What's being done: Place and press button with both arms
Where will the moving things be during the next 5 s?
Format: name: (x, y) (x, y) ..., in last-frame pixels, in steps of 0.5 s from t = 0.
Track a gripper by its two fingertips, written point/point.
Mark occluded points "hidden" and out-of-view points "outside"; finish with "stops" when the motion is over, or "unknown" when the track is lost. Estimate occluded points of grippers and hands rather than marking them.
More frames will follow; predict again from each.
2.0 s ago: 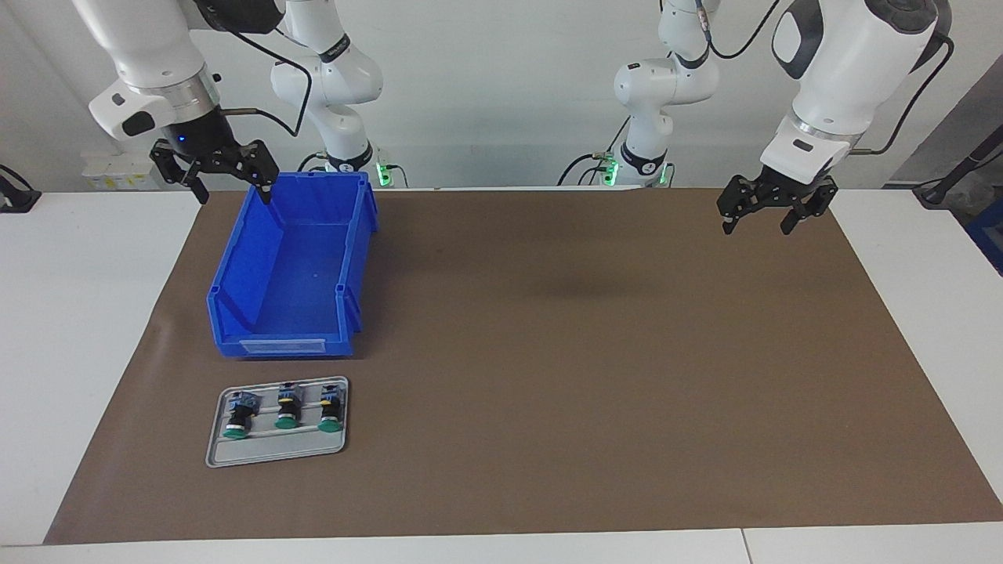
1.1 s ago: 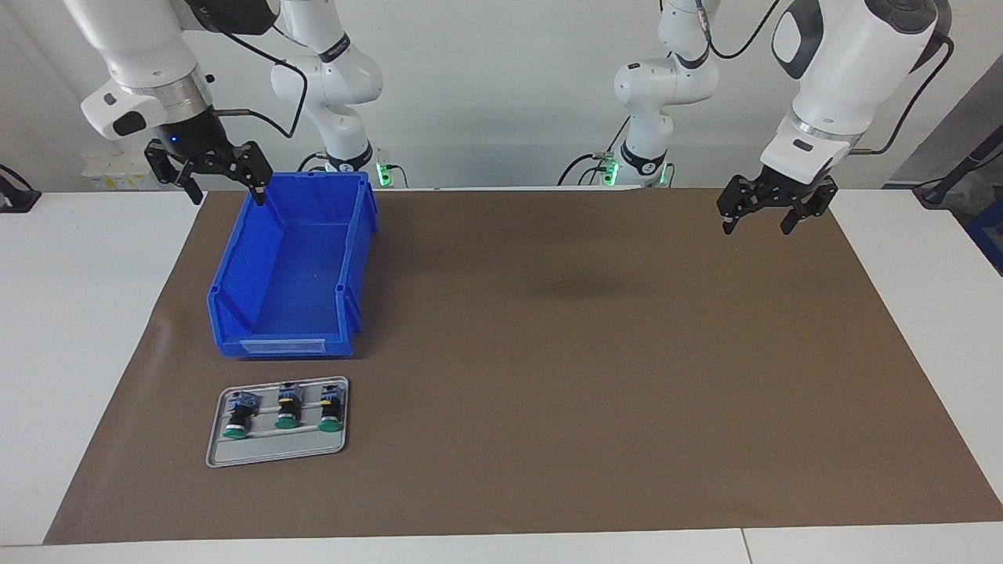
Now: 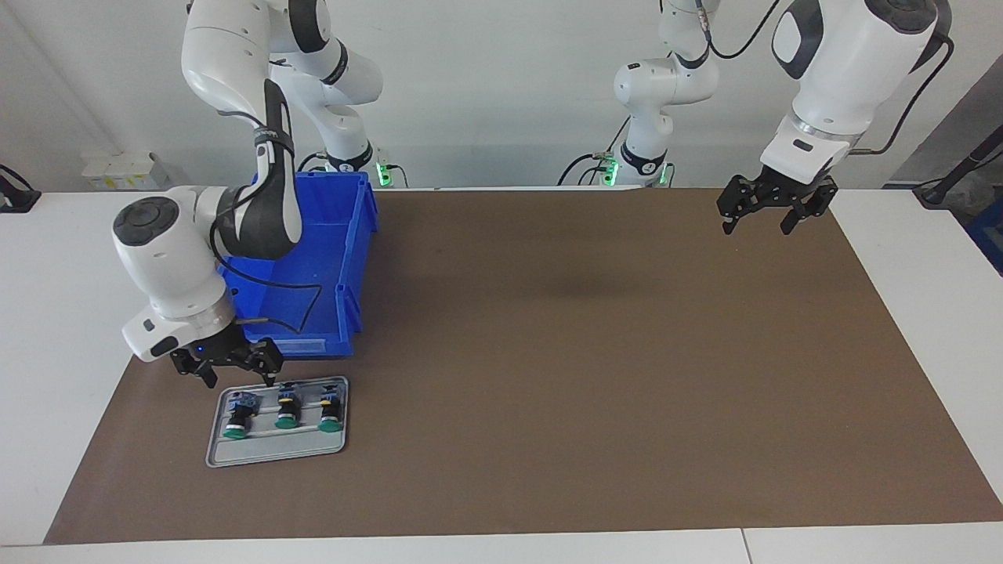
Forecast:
green-capped push button: (288, 406) (288, 406) (276, 410) (263, 413) (254, 391) (384, 332) (444, 314) (562, 308) (572, 318) stops
robot's left gripper: (727, 230)/(781, 230) (727, 230)/(781, 230) (727, 230)/(781, 230) (727, 230)/(781, 230) (727, 230)/(781, 230) (727, 230)/(781, 230) (727, 230)/(781, 230) (727, 230)/(781, 230) (725, 229)/(778, 229) (720, 228)/(774, 229) (676, 238)/(727, 259)
robot's right gripper: (216, 383)/(270, 382) (248, 401)/(297, 399) (268, 402)/(304, 398) (269, 412)/(287, 410) (258, 378)/(272, 386) (391, 323)/(397, 337) (510, 302)/(513, 315) (579, 301)/(583, 312) (575, 315)/(578, 325) (561, 300)/(576, 330) (451, 283)/(474, 314)

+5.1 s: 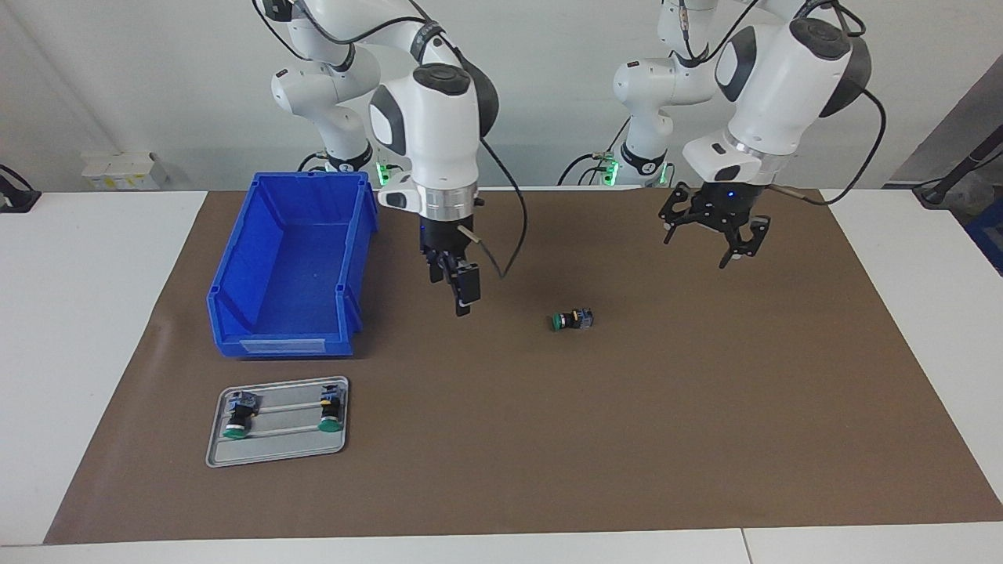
green-capped push button: (572, 320) (572, 320) (572, 320) (572, 320) (572, 320) (572, 319) (571, 318) (571, 317) (573, 320) (583, 330) (594, 329)
robot's left gripper: (667, 242)/(717, 264) (593, 259)/(626, 289) (582, 287)/(606, 317) (563, 300)/(583, 329) (555, 299)/(573, 329) (555, 300)/(572, 330) (551, 303)/(566, 330) (557, 315)/(563, 327) (560, 320)/(567, 331) (566, 332)/(575, 343) (579, 336)/(588, 349)
robot's right gripper: (437, 283)/(461, 314) (293, 271)/(329, 298) (225, 243)/(271, 264) (184, 203)/(238, 215) (198, 214)/(255, 220) (205, 213)/(262, 217) (225, 217)/(282, 220) stops

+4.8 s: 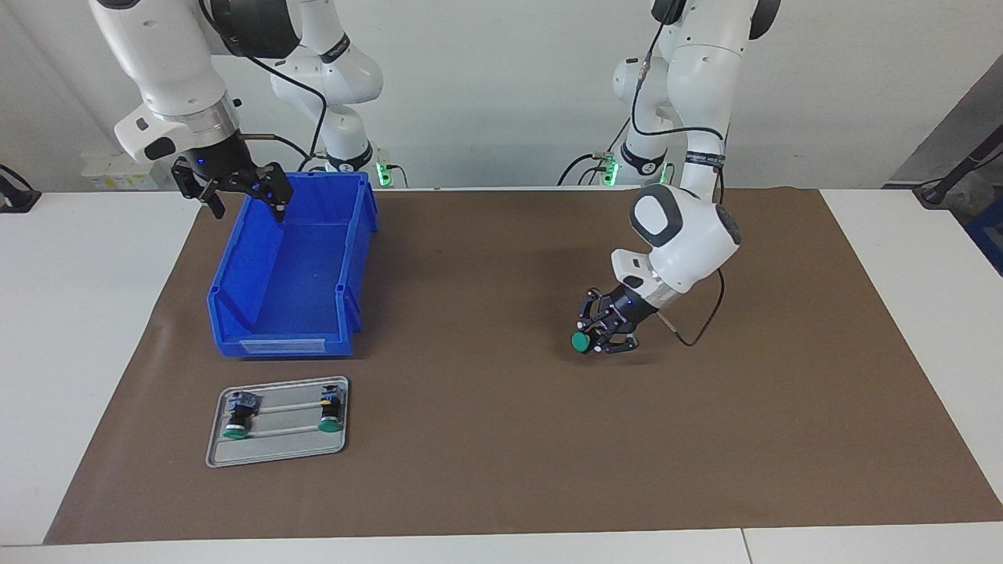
green-capped push button: (592, 335) (599, 314) (602, 295) (596, 282) (589, 281) (583, 280) (580, 278) (577, 275) (578, 269) stops
robot's left gripper: (575, 338)/(584, 351) (595, 318)/(603, 332) (581, 286)/(587, 300) (581, 276)/(587, 290) (572, 278)/(577, 292) (569, 274)/(573, 287) (565, 270)/(569, 283) (565, 267)/(570, 283) (566, 260)/(575, 290) stops

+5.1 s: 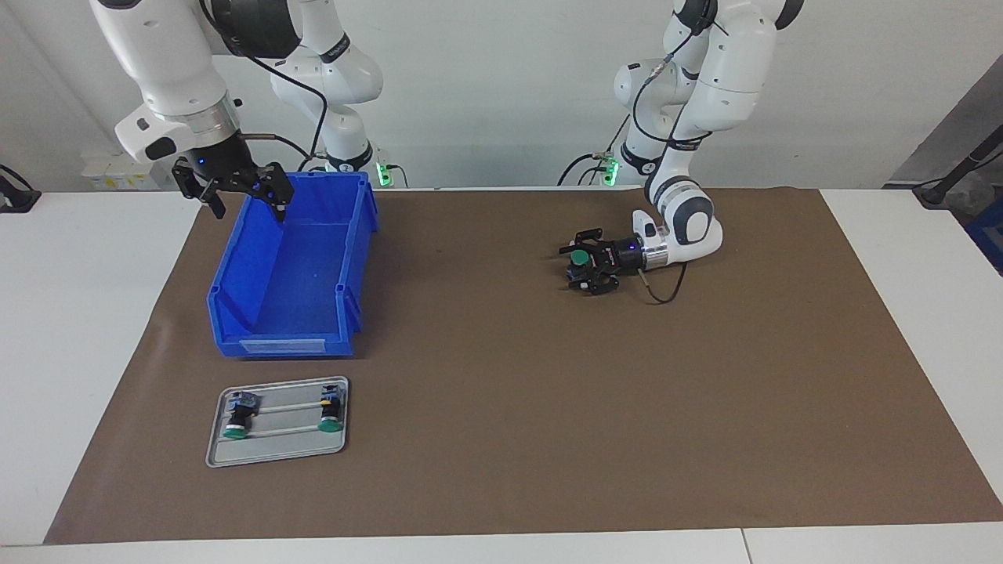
robot's left gripper: (560, 252)/(569, 284) (564, 246)/(572, 278) (581, 248)/(588, 286) (601, 251)/(611, 294) (573, 237)/(603, 265) (568, 240)/(569, 240) (580, 243)/(580, 243) (586, 257)/(587, 257) stops

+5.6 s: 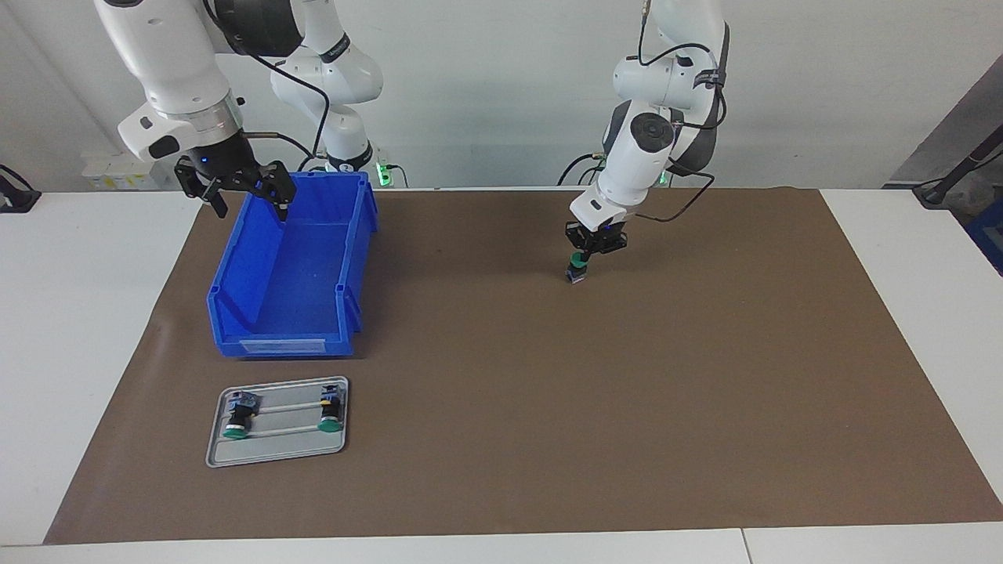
green-capped push button: (577, 268) (577, 267) (577, 266) (577, 266) (577, 266) (577, 266) (579, 269) (573, 276) (521, 290) (320, 293) (279, 291)
robot's left gripper: (582, 258)/(583, 258) (612, 262)/(612, 262) (695, 262)/(696, 262) (725, 246)/(767, 248) (725, 243)/(779, 245) (723, 243)/(779, 248) (724, 244)/(779, 249) (741, 244)/(796, 247) stops
robot's right gripper: (226, 214)/(282, 218) (231, 215)/(287, 218) (368, 237)/(420, 233) (532, 247)/(577, 239) (561, 261)/(600, 252) (563, 271)/(599, 262) (563, 278)/(593, 271) (567, 287)/(585, 283) (469, 303)/(491, 305) (308, 301)/(333, 302) (275, 301)/(297, 300)

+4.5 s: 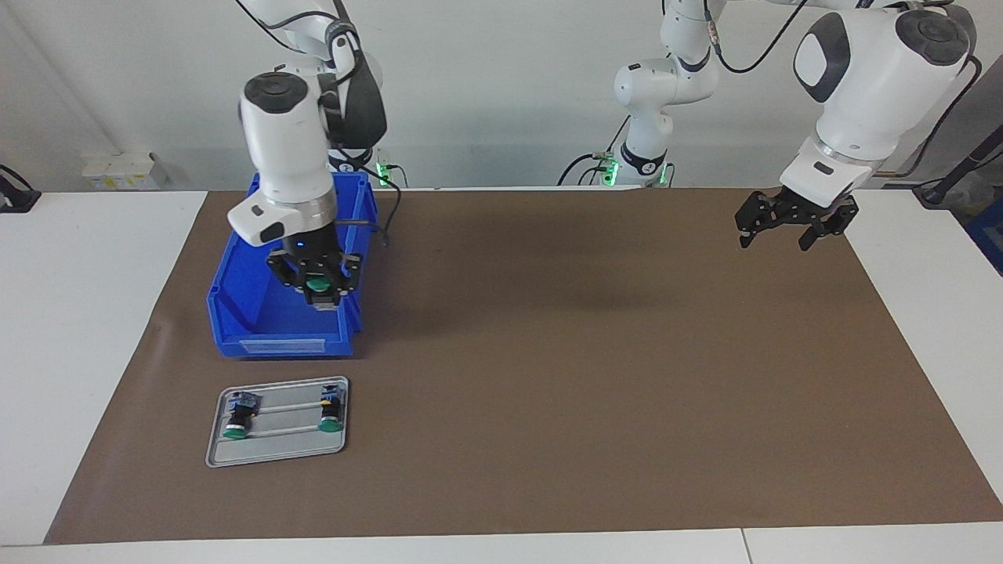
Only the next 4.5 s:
green-capped push button: (321, 293) (279, 291) (294, 291) stops
robot's right gripper: (313, 302)/(338, 303) (275, 301)/(297, 300) (292, 301)/(312, 300) (293, 305)/(314, 304) (267, 305)/(312, 303) (225, 266)/(275, 265) (187, 203)/(242, 208) (175, 213)/(232, 215) (190, 211)/(247, 214) (217, 214)/(276, 215)

